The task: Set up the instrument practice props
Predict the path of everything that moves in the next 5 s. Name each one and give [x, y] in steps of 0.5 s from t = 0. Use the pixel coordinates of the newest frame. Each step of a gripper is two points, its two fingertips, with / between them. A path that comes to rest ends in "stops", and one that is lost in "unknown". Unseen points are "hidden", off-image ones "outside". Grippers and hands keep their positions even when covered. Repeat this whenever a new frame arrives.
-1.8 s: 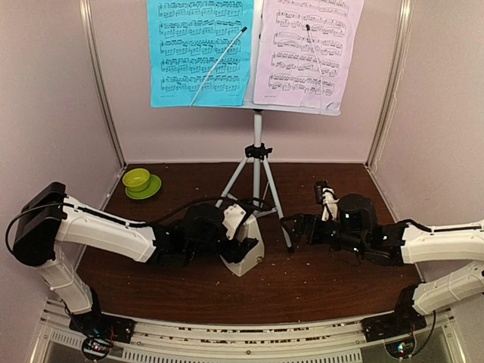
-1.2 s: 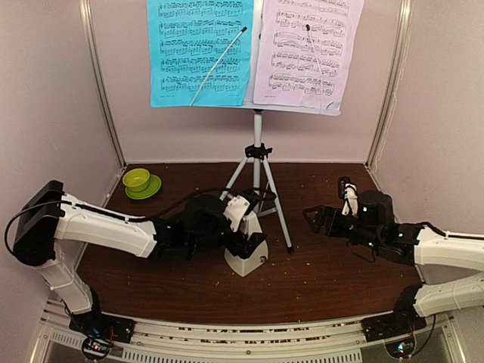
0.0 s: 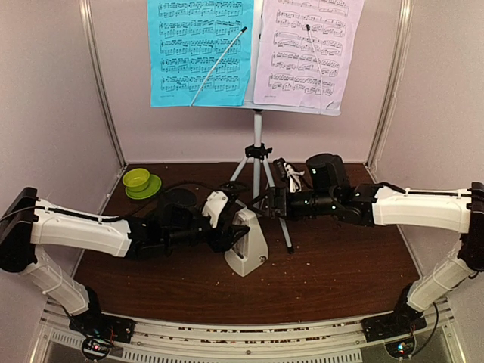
clear plastic metronome cover: [239, 236] [239, 236] [239, 236] [238, 235] [218, 236] [189, 248] [183, 248] stops
robot's left gripper: [235, 215]/[248, 229] [237, 216]/[247, 227] [237, 217]/[246, 228] [234, 219]/[243, 230] [219, 215]/[228, 225] [185, 227]/[197, 231] [183, 227]/[195, 229] [178, 230]/[195, 233] [172, 216]/[192, 219] [190, 213]/[206, 224] [201, 216]/[216, 226]
robot's right gripper: [249, 206]/[265, 210] [246, 211]/[259, 215] [246, 213]/[258, 215] [247, 214]/[258, 215] [247, 213]/[258, 214] [246, 214]/[258, 214] [246, 214]/[259, 214] [245, 214]/[259, 215] [245, 213]/[261, 215] [242, 216]/[261, 218] [264, 223]/[278, 225]

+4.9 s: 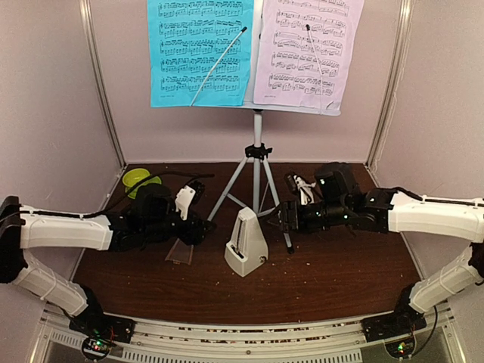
robot's left gripper: [201, 216]/[216, 226] [212, 225]/[224, 232] [217, 237]/[228, 244] [217, 241]/[228, 249] [210, 232]/[221, 238] [209, 233]/[220, 239] [209, 234]/[219, 240] [208, 235]/[219, 240] [208, 235]/[219, 240] [210, 238]/[219, 243] [216, 244]/[224, 248]
robot's right gripper: [264, 223]/[278, 225] [267, 245]/[274, 246] [261, 240]/[268, 240] [263, 233]/[276, 232] [251, 234]/[274, 229] [241, 224]/[262, 221] [241, 221]/[260, 218] [244, 220]/[260, 217] [247, 221]/[259, 218] [244, 225]/[261, 221] [245, 229]/[266, 223]

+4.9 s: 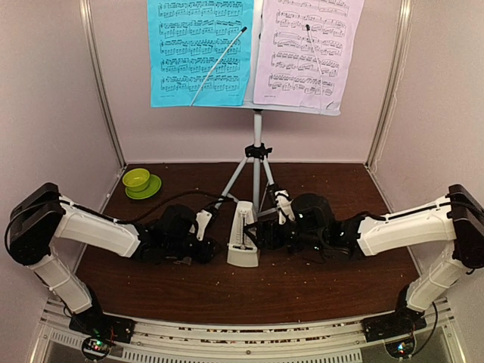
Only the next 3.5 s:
robot's left gripper: [215, 244]/[222, 248] [229, 243]/[236, 247] [215, 234]/[231, 241] [207, 229]/[224, 236] [202, 226]/[220, 233] [161, 217]/[182, 220] [118, 194]/[145, 193] [132, 165]/[159, 164]
robot's right gripper: [245, 229]/[265, 224] [249, 227]/[271, 221] [253, 228]/[276, 222] [257, 223]/[282, 218] [281, 227]/[307, 223] [299, 223]/[328, 221] [333, 189]/[361, 192] [329, 157]/[354, 159]

